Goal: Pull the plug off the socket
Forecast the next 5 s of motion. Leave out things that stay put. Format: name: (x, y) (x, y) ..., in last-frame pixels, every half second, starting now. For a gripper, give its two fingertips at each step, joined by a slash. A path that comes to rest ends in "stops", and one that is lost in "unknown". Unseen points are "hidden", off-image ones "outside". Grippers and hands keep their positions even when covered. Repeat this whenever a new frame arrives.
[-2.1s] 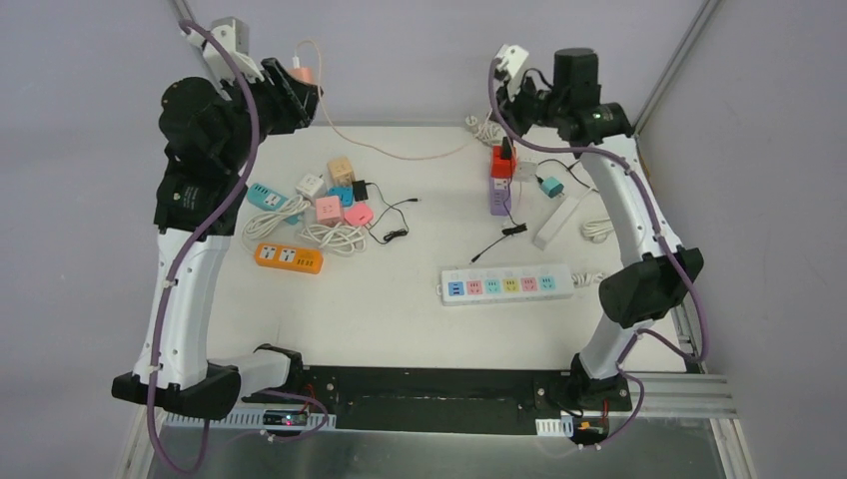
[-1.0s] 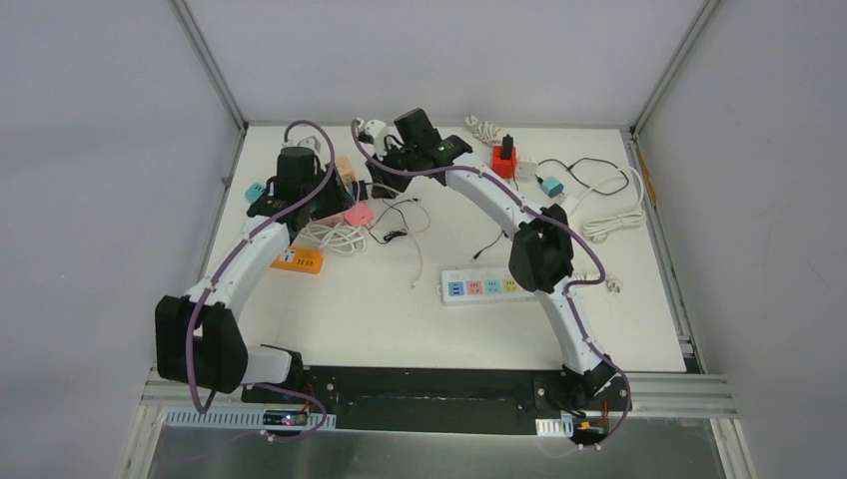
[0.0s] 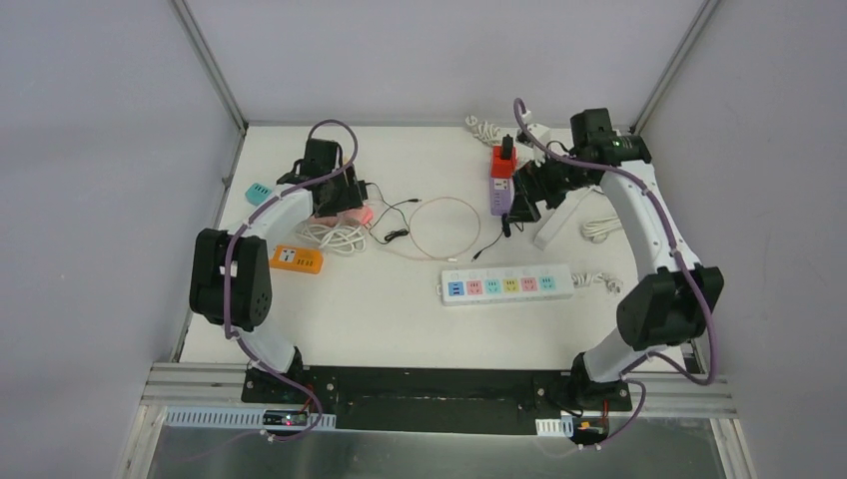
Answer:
white power strip with coloured sockets: (507, 284) (507, 284) (507, 284) (507, 284) (507, 284) (507, 284) (507, 284) (509, 285) (528, 280) (554, 271) (571, 256)
robot's left gripper: (342, 201)/(364, 197) (336, 177)/(362, 173) (367, 151)/(396, 157) (389, 109)/(414, 122) (401, 105)/(425, 120) (382, 110)/(411, 126) (376, 113)/(407, 128) (372, 117)/(403, 133) stops
robot's right gripper: (508, 220)/(527, 201) (513, 243)/(528, 225) (529, 233)/(543, 215) (535, 256)/(543, 229) (516, 291)/(513, 257) (492, 299)/(489, 264) (485, 301)/(485, 267) (486, 301)/(484, 273) (505, 298)/(505, 272) (530, 273)/(541, 250) (549, 240)/(572, 228)

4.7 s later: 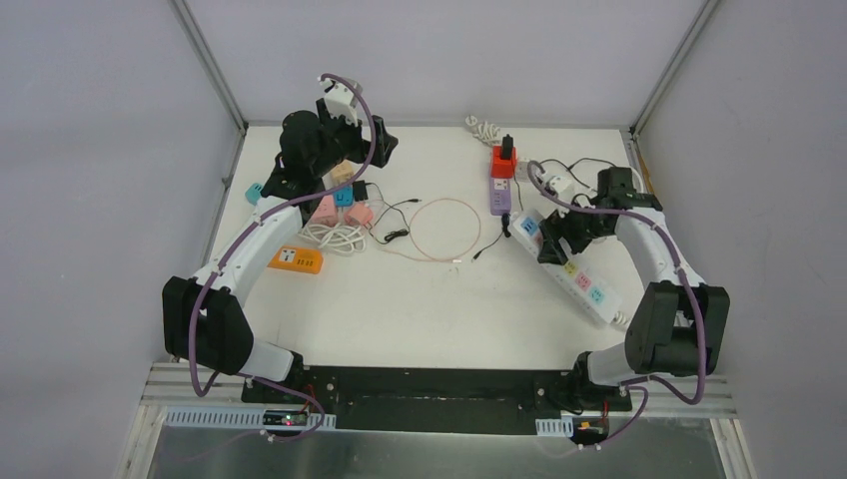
white power strip with coloured sockets: (565, 267) (576, 247) (583, 236) stops
robot's right gripper: (540, 258)/(557, 240) (555, 227)/(580, 219) (564, 211)/(590, 211) (565, 210)/(592, 212) (567, 204)/(599, 206) (568, 200)/(601, 201) (562, 192)/(593, 187) (528, 198)/(554, 190) (481, 217)/(508, 204) (485, 200)/(515, 196) (494, 201)/(510, 199)

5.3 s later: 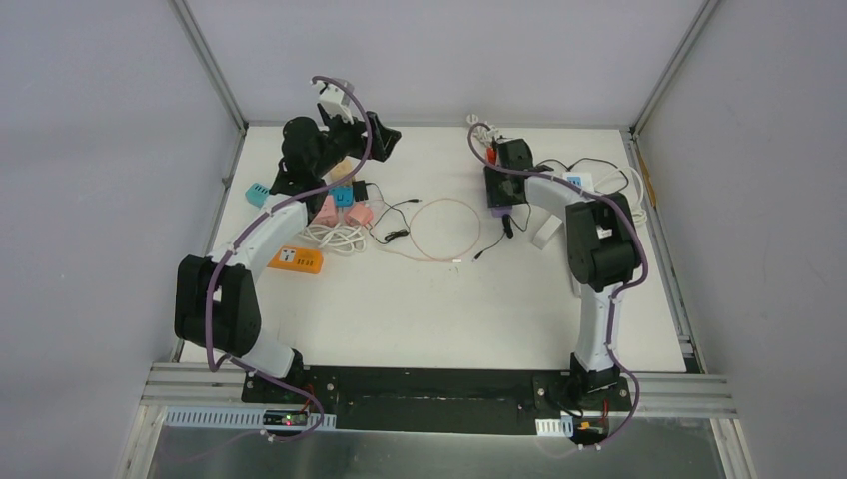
purple power strip: (499, 189) (487, 224) (470, 259) (459, 276) stops
red cube socket: (499, 163) (480, 196) (456, 232) (447, 249) stops
black adapter with cable: hidden (483, 184) (463, 213) (451, 234) stops
small white plug: hidden hidden (472, 225) (467, 237) stops
robot's left gripper: (373, 115)/(402, 127) (371, 115)/(401, 128) (371, 115)/(400, 127) (371, 115)/(401, 127) (380, 110)/(406, 125) (398, 127)/(417, 146) (425, 189)/(445, 220) (422, 206)/(441, 237) (420, 207)/(439, 239) stops
robot's right gripper: (492, 203)/(508, 201) (485, 236)/(501, 230) (472, 273)/(484, 264) (460, 304)/(477, 280) (485, 297)/(491, 269) (492, 259)/(493, 225) (491, 256)/(491, 224) (493, 258)/(495, 225) (493, 234)/(489, 210) (484, 232)/(481, 212) (477, 247)/(473, 228)

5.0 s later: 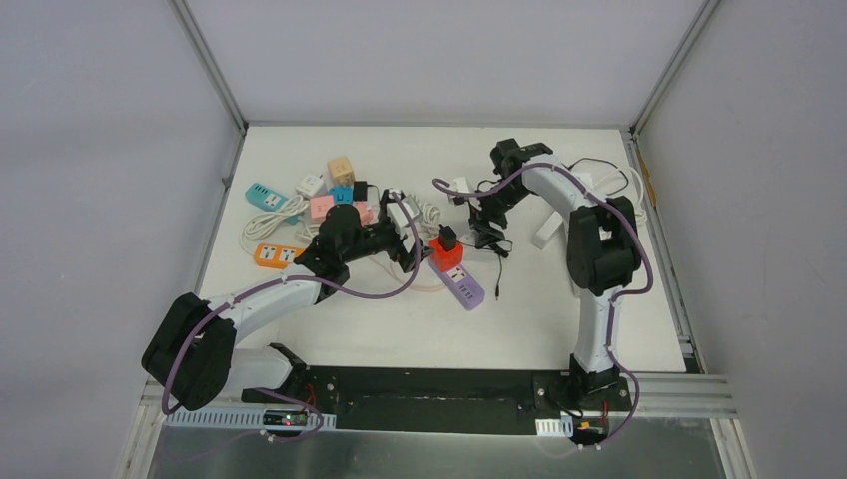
small white plug: (468, 242) (468, 242) (473, 249) (479, 258) stops
robot's left gripper: (423, 211)/(440, 245) (425, 213)/(441, 247) (425, 215)/(440, 250) (428, 222)/(440, 259) (431, 229)/(440, 266) (444, 237)/(450, 270) (451, 232)/(456, 265) (460, 242)/(462, 264) stops
robot's right gripper: (477, 247)/(472, 229) (472, 249)/(468, 239) (477, 256)/(475, 251) (484, 264)/(484, 259) stops

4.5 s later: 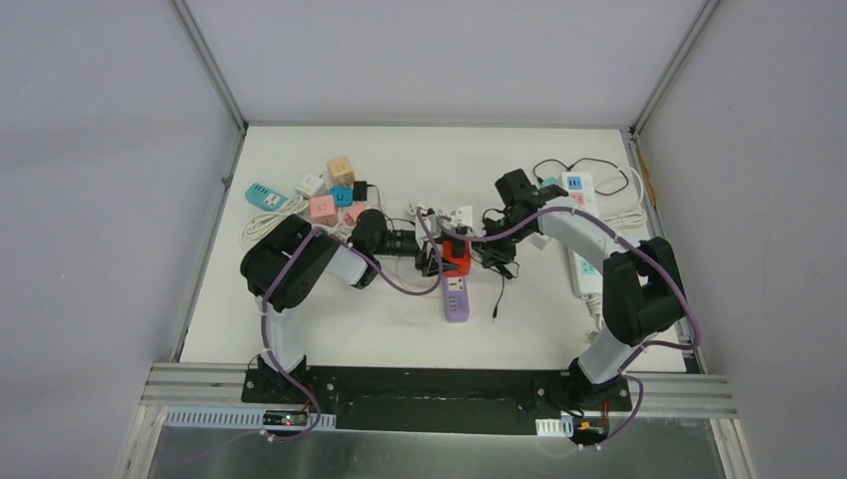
small white plug: (479, 258) (480, 257) (480, 257) (479, 258) (480, 258) (480, 258) (480, 258) (482, 258) (483, 258) (487, 258) (502, 255)
robot's right gripper: (483, 266)/(482, 261) (486, 263)/(486, 258) (483, 265)/(483, 260) (484, 265)/(484, 260) (483, 267)/(483, 262) (487, 265)/(487, 260) (488, 265)/(487, 259) (490, 265)/(489, 260) (490, 265)/(490, 259) (493, 265)/(493, 259) (507, 259)/(508, 254)

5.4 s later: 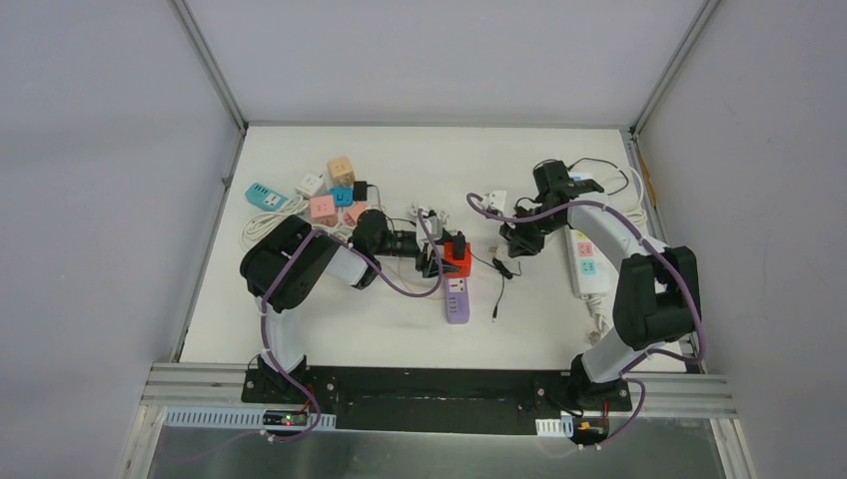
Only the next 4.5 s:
small white plug: (504, 250) (514, 231) (523, 214) (528, 209) (529, 215) (529, 218) (529, 218) hidden hidden hidden
robot's right gripper: (510, 254)/(511, 249) (516, 239)/(518, 235) (521, 215)/(525, 213) (527, 213)/(531, 212) (527, 215)/(534, 214) (531, 210)/(546, 207) (521, 205)/(534, 199) (489, 243)/(494, 224) (489, 262)/(488, 239) (489, 259)/(489, 237)

